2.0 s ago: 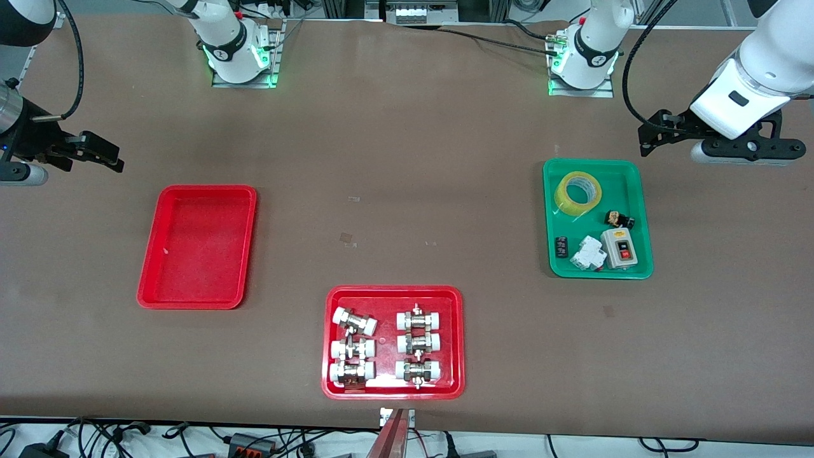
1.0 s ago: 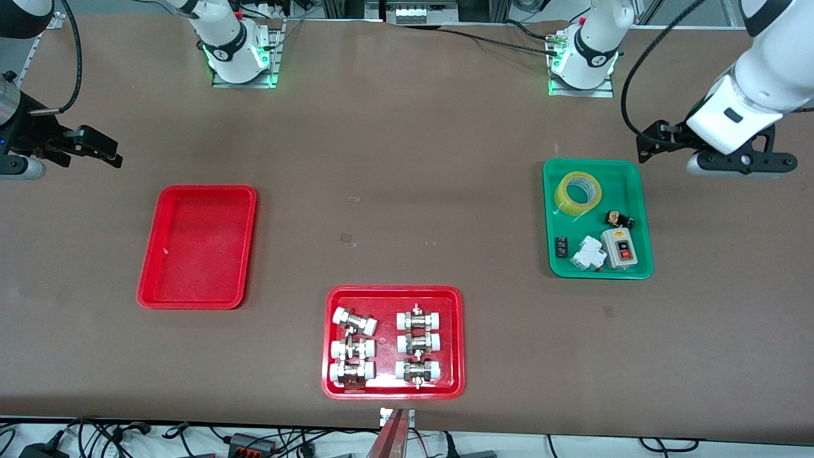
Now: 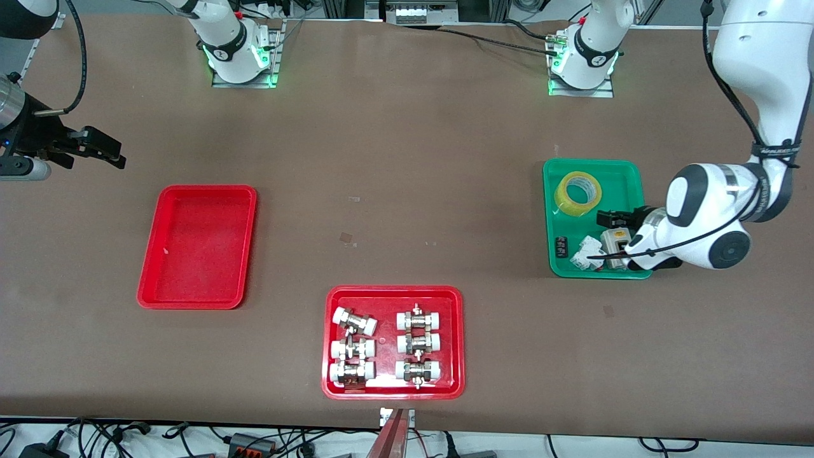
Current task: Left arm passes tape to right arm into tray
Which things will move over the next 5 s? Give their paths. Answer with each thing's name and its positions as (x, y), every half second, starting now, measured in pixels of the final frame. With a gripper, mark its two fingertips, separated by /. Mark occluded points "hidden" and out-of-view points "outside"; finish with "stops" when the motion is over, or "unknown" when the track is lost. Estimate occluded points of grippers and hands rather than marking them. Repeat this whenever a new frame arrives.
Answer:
yellow tape roll: (579, 192) (579, 192) (579, 192) (579, 192) (579, 196) (595, 199) (580, 203) (500, 196) (400, 215) (357, 228) (355, 226)
robot's left gripper: (599, 214)/(632, 212) (584, 202)/(616, 201) (580, 201)/(611, 200) (583, 197)/(606, 197) (593, 195)/(600, 196) (609, 198)/(616, 200) (615, 207)/(623, 210) (522, 197)/(530, 202) (410, 216)/(418, 219) (373, 226)/(381, 228) (371, 225)/(379, 227)
robot's right gripper: (73, 164)/(121, 164) (73, 164)/(121, 164) (75, 165)/(122, 166) (75, 166)/(122, 166) (74, 166)/(122, 166) (74, 165)/(122, 166) (84, 170)/(132, 170) (145, 192)/(187, 188) (228, 210)/(259, 199) (281, 233)/(302, 211) (312, 240)/(334, 214)

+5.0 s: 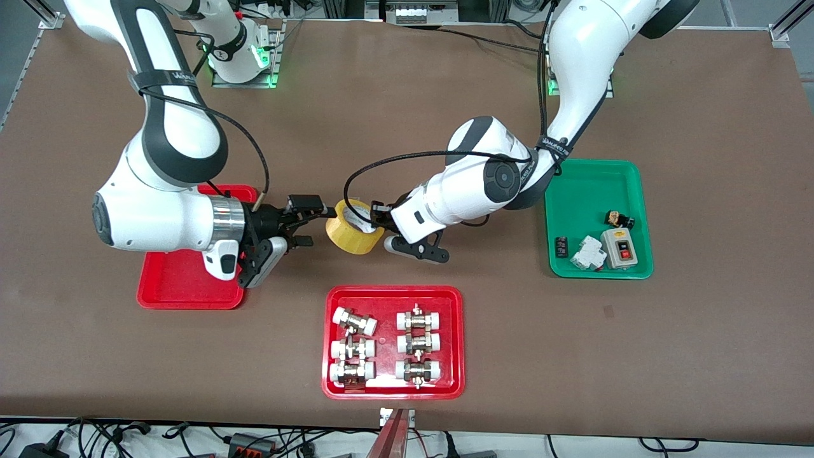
yellow tape roll: (355, 226) (357, 229) (357, 230) (357, 230) (357, 230) (357, 230) (357, 230) (357, 230) (357, 230) (352, 232) (302, 243)
robot's left gripper: (371, 225)/(379, 227) (373, 228)/(381, 230) (373, 228)/(381, 230) (373, 228)/(381, 231) (373, 228)/(381, 231) (373, 228)/(381, 231) (373, 229)/(381, 231) (374, 229)/(382, 231) (374, 235)/(397, 241) (422, 233)/(459, 241) (481, 205)/(521, 212)
robot's right gripper: (311, 240)/(334, 214) (321, 242)/(342, 215) (329, 245)/(350, 217) (333, 243)/(354, 217) (334, 242)/(354, 217) (335, 238)/(353, 214) (334, 238)/(351, 215) (337, 235)/(348, 220) (338, 236)/(349, 221) (338, 233)/(349, 217) (287, 253)/(299, 243)

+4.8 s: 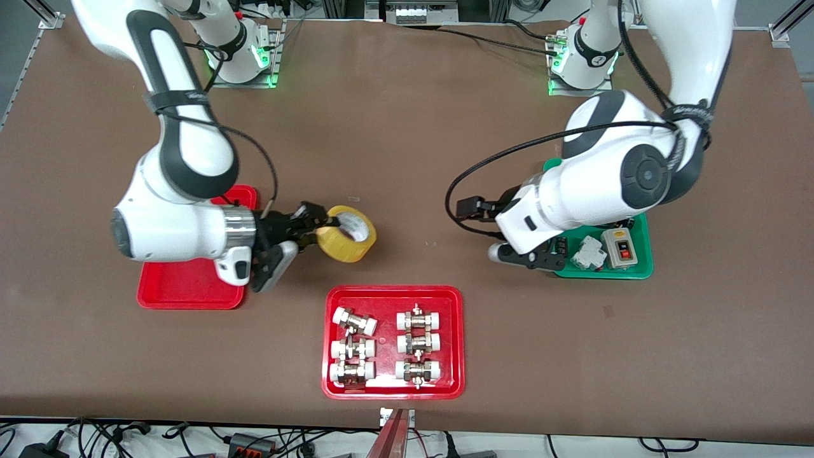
yellow tape roll: (346, 234) (242, 256) (205, 249) (200, 237) (205, 241) (204, 244) (203, 249) stops
robot's left gripper: (457, 218)/(496, 226) (514, 189)/(557, 195) (560, 181)/(606, 183) (595, 192)/(645, 191) (600, 191)/(652, 189) (628, 193)/(678, 194) (665, 191)/(717, 197) (668, 185)/(724, 192) (662, 183)/(719, 191) (659, 181)/(714, 185) (655, 173)/(710, 176)
robot's right gripper: (326, 238)/(338, 223) (217, 258)/(226, 256) (187, 242)/(191, 243) (182, 232)/(186, 231) (189, 238)/(195, 235) (187, 243)/(201, 238) (165, 254)/(192, 240) (127, 252)/(164, 240) (82, 214)/(128, 212) (47, 220)/(98, 219) (41, 211)/(93, 211)

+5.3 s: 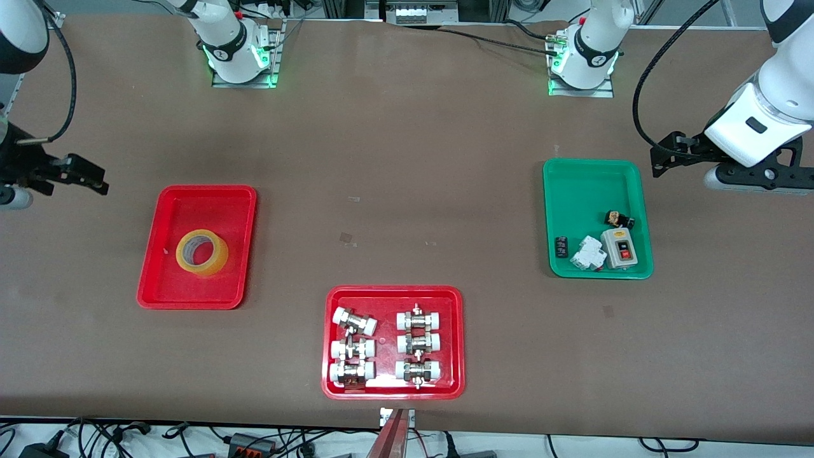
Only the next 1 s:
robot's right gripper: (53, 190)/(104, 190) (60, 171)/(109, 171) (62, 171)/(112, 171)

